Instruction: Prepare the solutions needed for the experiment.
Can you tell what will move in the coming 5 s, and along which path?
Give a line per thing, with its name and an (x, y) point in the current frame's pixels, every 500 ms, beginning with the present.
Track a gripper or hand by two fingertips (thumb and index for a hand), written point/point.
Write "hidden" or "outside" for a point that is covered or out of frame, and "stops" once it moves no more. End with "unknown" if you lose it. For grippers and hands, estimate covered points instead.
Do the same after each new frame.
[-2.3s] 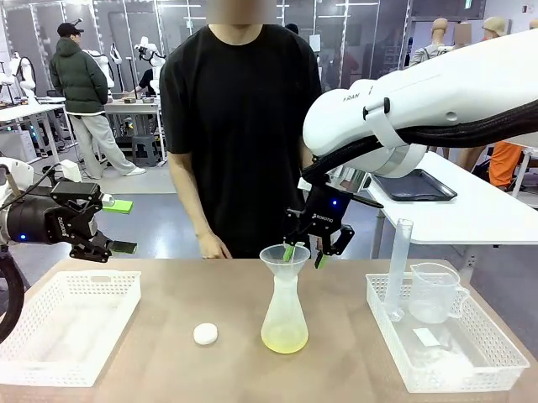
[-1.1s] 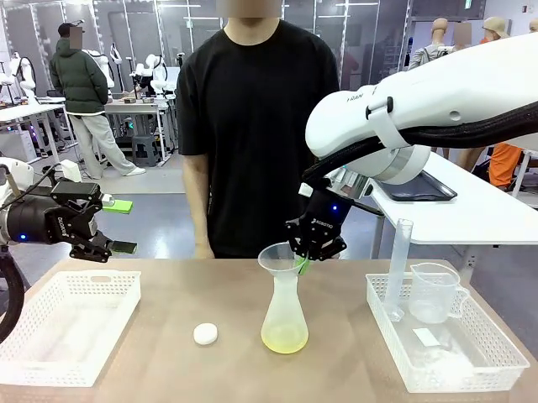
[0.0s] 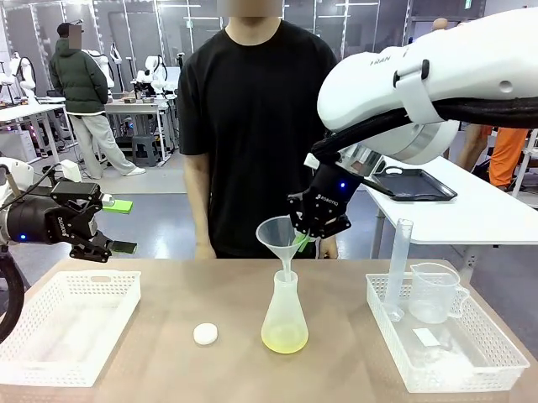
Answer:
clear plastic funnel: (283, 243) (286, 230) (301, 221) (367, 228) (433, 235) (457, 246) (452, 263) (440, 291) (435, 309) (434, 324) (440, 343)
conical flask with yellow liquid: (285, 316) (285, 316) (285, 316) (285, 316) (285, 316) (281, 303) (274, 284) (255, 286) (240, 298) (241, 294) (243, 284)
white screw cap: (205, 334) (205, 334) (205, 334) (205, 334) (205, 334) (205, 334) (205, 334) (205, 334) (205, 333) (214, 308) (238, 248)
hand on the left: (215, 262)/(208, 270) (214, 261)/(208, 269) (219, 261)/(213, 271) (249, 265)/(240, 283) (279, 268)/(267, 296) (283, 259)/(276, 287) (269, 242)/(272, 267) (253, 244)/(255, 269) (229, 284)/(227, 303) (222, 301)/(221, 312) (246, 243)/(240, 254)
hand on the right: (321, 258)/(328, 262) (320, 257)/(327, 261) (321, 257)/(327, 259) (326, 256)/(332, 259) (332, 255)/(337, 259) (333, 256)/(338, 260) (330, 257)/(335, 262) (321, 253)/(326, 258) (287, 251)/(296, 262) (247, 254)/(255, 273) (244, 247)/(238, 269)
robot's right gripper: (297, 249)/(296, 249) (299, 233)/(298, 233) (306, 226)/(304, 225) (391, 239)/(390, 238) (466, 249)/(464, 249) (471, 250)/(469, 249) (466, 272)/(465, 271) (450, 295)/(449, 294) (451, 315)/(449, 314) (452, 322)/(442, 316) (454, 322)/(444, 316)

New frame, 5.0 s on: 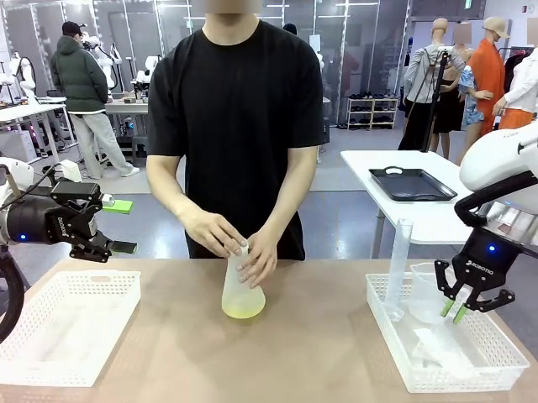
conical flask with yellow liquid: (243, 284) (244, 277) (246, 271) (247, 268) (247, 286) (240, 310) stops
white screw cap: (238, 248) (239, 242) (240, 236) (241, 233) (241, 249) (238, 273) stops
hand on the left: (246, 243)/(240, 254) (246, 237)/(241, 248) (245, 230)/(243, 242) (244, 226)/(243, 240) (240, 241)/(238, 259) (237, 260)/(232, 275) (234, 255)/(230, 262) (252, 251)/(249, 255) (286, 246)/(285, 252) (372, 284)/(375, 296) (443, 338)/(449, 358)
hand on the right: (244, 247)/(238, 269) (245, 242)/(239, 262) (247, 237)/(240, 255) (249, 234)/(247, 251) (263, 239)/(280, 252) (297, 237)/(301, 244) (299, 243)/(303, 249) (305, 237)/(308, 244) (314, 230)/(316, 236) (353, 238)/(361, 246) (380, 260)/(392, 266)
robot's left gripper: (132, 210)/(137, 247) (132, 210)/(137, 247) (132, 210)/(137, 247) (132, 210)/(137, 247) (132, 210)/(137, 247) (132, 210)/(137, 247) (132, 210)/(137, 247) (132, 210)/(137, 247) (132, 210)/(137, 247) (162, 209)/(164, 242) (193, 215)/(195, 220)
robot's right gripper: (454, 322)/(444, 316) (454, 322)/(444, 317) (454, 322)/(444, 317) (441, 296)/(432, 290) (399, 243)/(390, 231) (391, 244)/(380, 207) (399, 255)/(389, 209) stops

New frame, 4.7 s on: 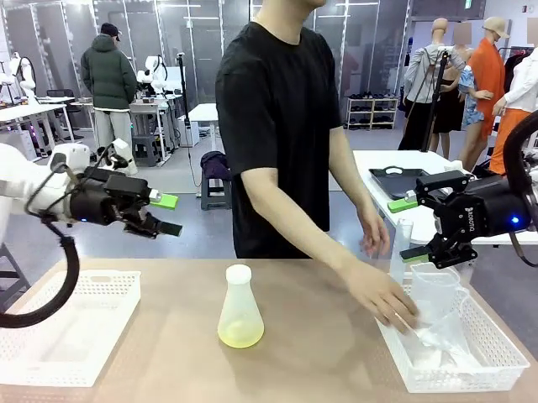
clear plastic funnel: (445, 338) (445, 338) (422, 276) (398, 214) (395, 186) (404, 182) (413, 177) stops
white perforated basket: (445, 332) (445, 332) (420, 274) (395, 216) (392, 189) (404, 183) (416, 178) stops
clear graduated cylinder: (398, 270) (398, 270) (383, 226) (368, 181) (368, 162) (380, 159) (391, 157) (396, 156) stops
clear measuring jug: (435, 293) (435, 293) (415, 246) (394, 200) (391, 178) (401, 173) (410, 168) stops
hand on the left: (414, 305)/(419, 320) (462, 360)/(469, 384) (432, 294)/(434, 312) (402, 228)/(399, 240) (396, 197)/(392, 207) (407, 189)/(404, 199) (418, 180)/(416, 191) (423, 184)/(423, 194) (429, 209)/(433, 219) stops
hand on the right: (368, 246)/(381, 254) (388, 269)/(399, 274) (379, 225)/(386, 232) (371, 181)/(373, 190) (374, 163)/(375, 171) (385, 161)/(385, 169) (396, 159)/(396, 166) (394, 159)/(394, 167) (367, 165)/(368, 172) (364, 169)/(362, 174) outside
robot's left gripper: (177, 206)/(181, 231) (205, 218)/(203, 217) (209, 217)/(206, 217) (207, 217)/(204, 209) (216, 236)/(215, 214) (216, 237)/(215, 214) (225, 257)/(225, 234) (227, 284)/(230, 257) (228, 303)/(234, 276) stops

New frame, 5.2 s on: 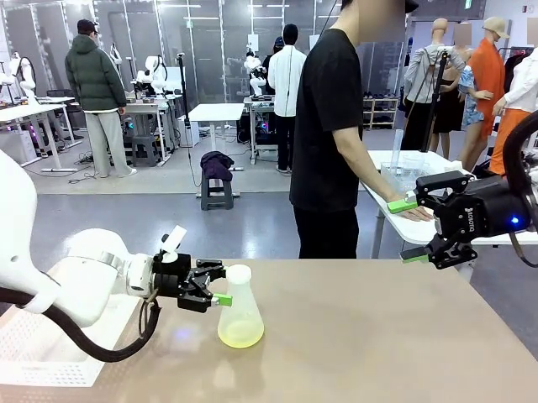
conical flask with yellow liquid: (240, 310) (240, 310) (241, 309) (241, 307) (240, 307) (237, 305) (227, 294) (182, 259) (121, 247) (80, 260) (79, 279)
white screw cap: (238, 274) (238, 274) (239, 273) (241, 270) (237, 269) (235, 268) (229, 258) (184, 223) (118, 209) (74, 222) (71, 241)
robot's left gripper: (234, 301)/(242, 276) (247, 303)/(255, 278) (256, 294)/(261, 275) (261, 288)/(263, 280) (262, 284)/(263, 283) (261, 286)/(263, 281) (255, 277)/(256, 271) (212, 237)/(214, 231) (129, 218)/(130, 212) (102, 236)/(104, 231) (99, 253)/(101, 248)

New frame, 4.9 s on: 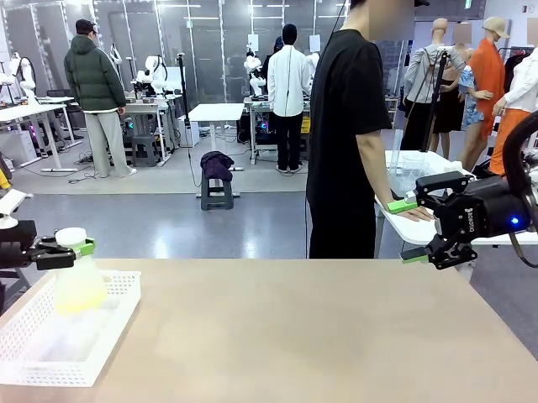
conical flask with yellow liquid: (78, 275) (81, 292) (81, 301) (82, 306) stops
white screw cap: (71, 237) (74, 254) (73, 264) (73, 269) stops
robot's left gripper: (99, 250)/(101, 245) (102, 267)/(104, 262) (101, 277)/(103, 271) (98, 284)/(102, 272) (90, 290)/(97, 268) (86, 293)/(94, 270) (86, 293)/(94, 270) (86, 293)/(94, 270) (61, 305)/(73, 278) (24, 286)/(35, 263) (2, 252)/(20, 242)

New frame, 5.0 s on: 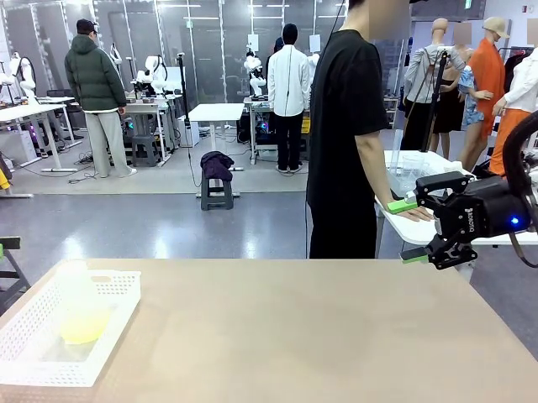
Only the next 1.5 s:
robot's left gripper: (2, 252)/(20, 242) (9, 204)/(36, 218) (45, 184)/(66, 222) (55, 183)/(74, 223)

